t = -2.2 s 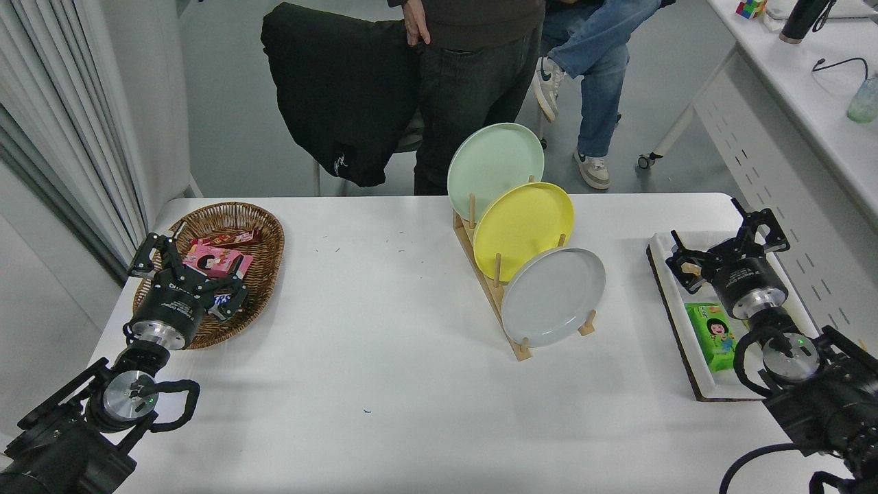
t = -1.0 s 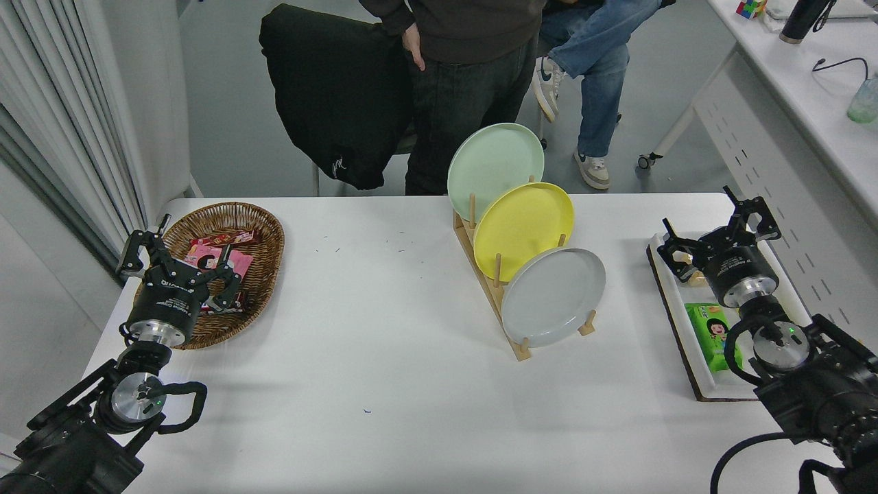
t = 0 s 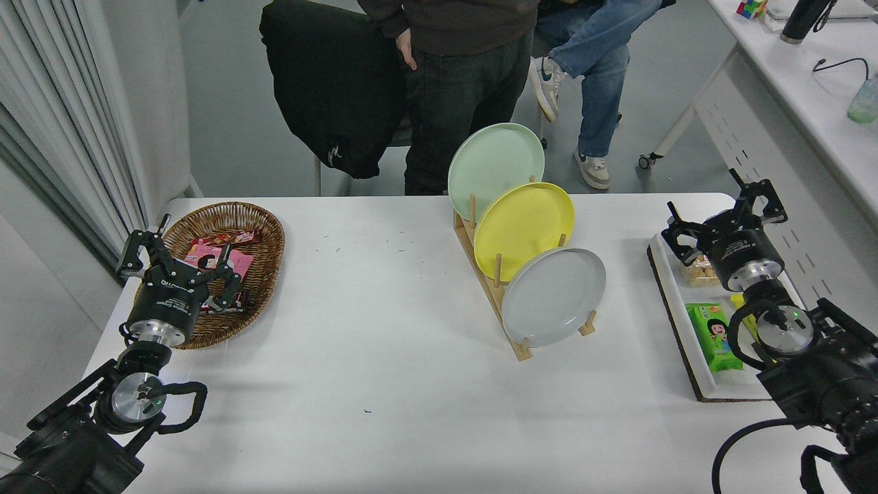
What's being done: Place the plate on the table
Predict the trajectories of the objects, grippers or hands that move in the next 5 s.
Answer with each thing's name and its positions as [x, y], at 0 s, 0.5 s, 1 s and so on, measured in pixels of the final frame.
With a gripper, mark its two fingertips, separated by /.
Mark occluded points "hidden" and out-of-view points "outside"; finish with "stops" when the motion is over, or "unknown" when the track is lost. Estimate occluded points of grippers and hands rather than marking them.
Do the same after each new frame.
robot's right gripper: [737, 174]/[679, 203] [733, 162]/[676, 194] [724, 146]/[673, 186] [724, 139]/[681, 185] [724, 134]/[695, 187] [709, 132]/[697, 188] [680, 145]/[678, 202] [622, 186]/[632, 239] [604, 180]/[613, 235] [605, 196]/[615, 250] [602, 185]/[598, 244]

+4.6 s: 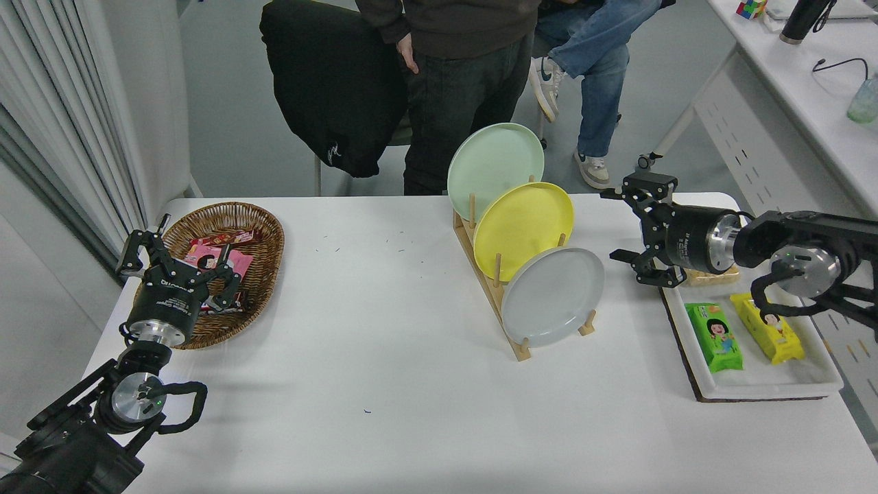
robot's right gripper: [608, 189]/[615, 245] [599, 188]/[596, 246] [576, 206]/[574, 265] [568, 201]/[566, 259] [554, 200]/[557, 258] [556, 202]/[561, 256] [564, 203]/[568, 250] [562, 216]/[566, 262] [555, 227]/[558, 259] [555, 229]/[557, 253] [556, 234]/[558, 249]

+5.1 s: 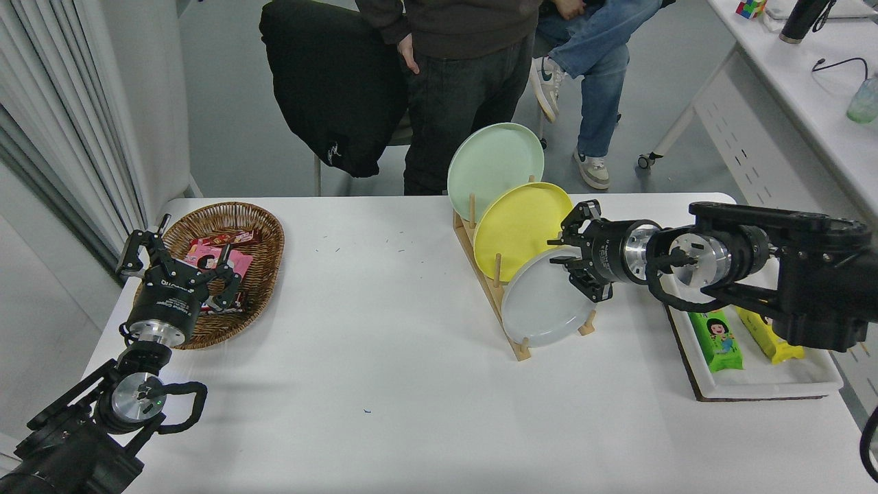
grey plate: [553, 296] [551, 296] [551, 297] [552, 298] [554, 298] [556, 295] [560, 280] [562, 257] [534, 221] [495, 221] [469, 255]
robot's right gripper: [557, 236]/[558, 252] [554, 234]/[556, 249] [554, 235]/[555, 244] [556, 241]/[557, 245] [560, 246]/[560, 249] [561, 236]/[561, 236] [563, 216]/[563, 216] [563, 188]/[563, 188] [542, 144]/[542, 144] [502, 138]/[502, 138] [486, 184]/[486, 184]

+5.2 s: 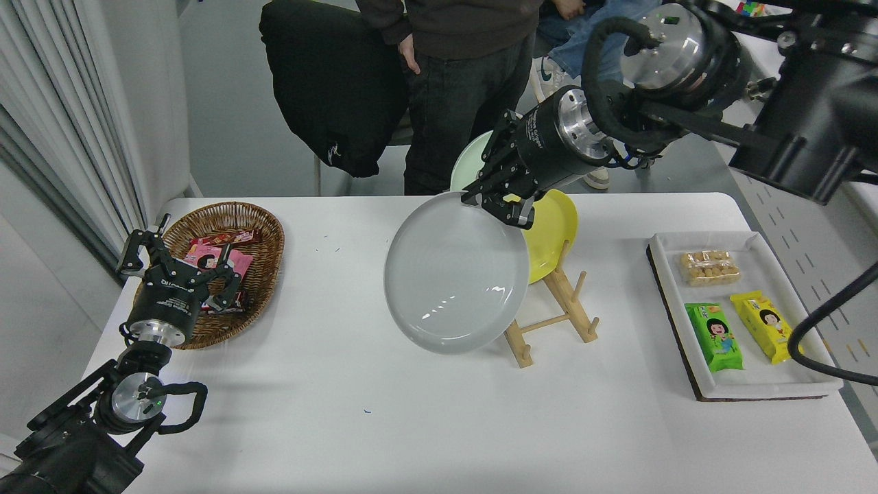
grey plate: [457, 272] [410, 298] [401, 347] [404, 351] [416, 356] [424, 361] [427, 348] [429, 359] [435, 397] [438, 415] [440, 415]
robot's right gripper: [469, 196]/[469, 196] [432, 219]/[432, 219] [433, 285]/[433, 285] [439, 288]/[439, 288] [463, 314]/[463, 314] [467, 322]/[467, 322] [477, 315]/[477, 315] [478, 322]/[478, 322] [475, 355]/[475, 355] [477, 369]/[477, 369] [478, 367]/[478, 367]

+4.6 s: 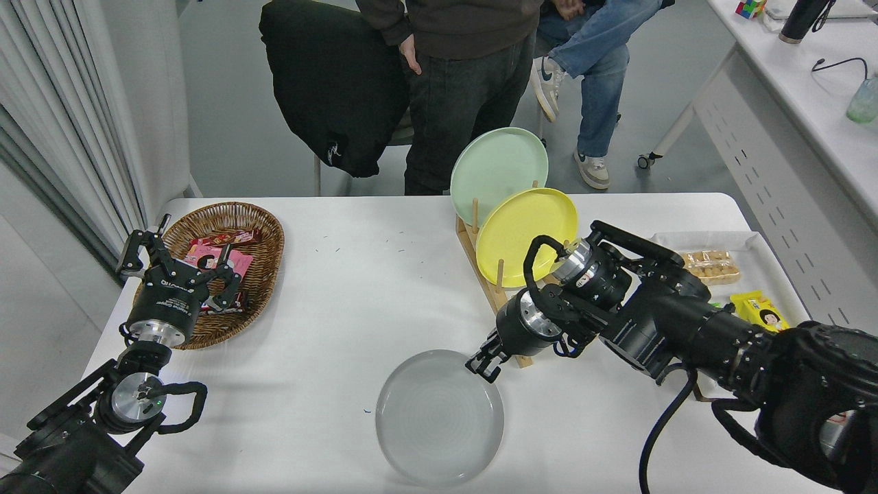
robot's right gripper: [478, 369]/[478, 369] [479, 366]/[479, 366] [480, 355]/[480, 355] [486, 346]/[476, 359] [498, 329]/[470, 367] [476, 314]/[455, 359] [463, 298]/[456, 351] [471, 246]/[481, 301] [428, 213]/[459, 264] [474, 121]/[502, 181] outside/[573, 73]

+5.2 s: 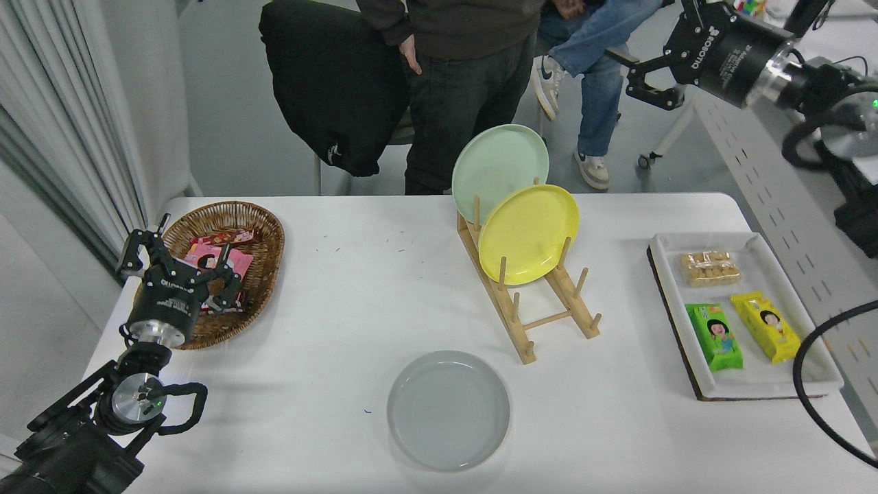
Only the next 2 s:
robot's right gripper: outside/[605, 44] [705, 31]/[647, 89] [733, 143]/[675, 184] [750, 211]/[695, 243] [745, 215]/[689, 245]

